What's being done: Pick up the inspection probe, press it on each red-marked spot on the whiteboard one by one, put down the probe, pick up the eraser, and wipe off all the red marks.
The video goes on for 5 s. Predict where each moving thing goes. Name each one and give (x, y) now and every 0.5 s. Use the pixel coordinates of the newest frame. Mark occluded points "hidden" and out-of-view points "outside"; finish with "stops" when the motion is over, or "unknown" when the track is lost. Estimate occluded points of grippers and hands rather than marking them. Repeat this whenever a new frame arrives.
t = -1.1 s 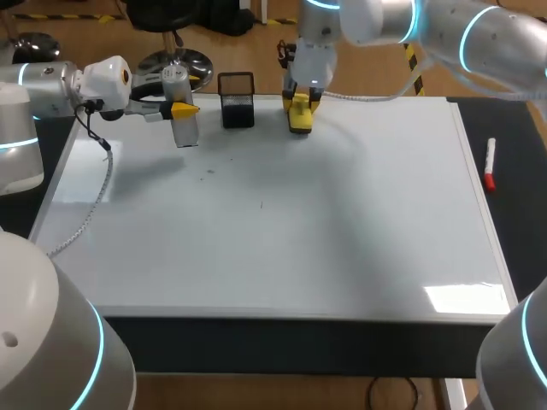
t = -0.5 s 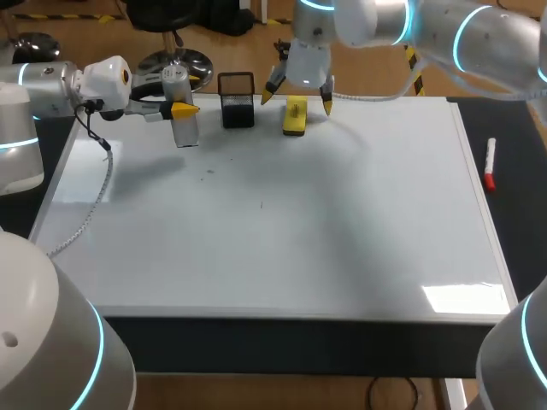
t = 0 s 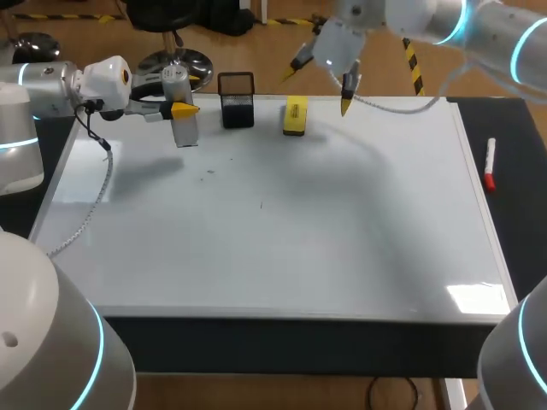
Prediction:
silver cylindrical inspection probe: (180, 107) (180, 107) (180, 107) (180, 107) (180, 107) (183, 98) (196, 56) (209, 54) (222, 53) (235, 52) (237, 66)
robot's left gripper: (192, 92) (192, 92) (192, 92) (192, 92) (192, 92) (194, 86) (208, 43) (232, 22) (244, 28) (247, 38) (249, 54)
robot's right gripper: (314, 97) (326, 67) (343, 56) (361, 54) (362, 58) stops

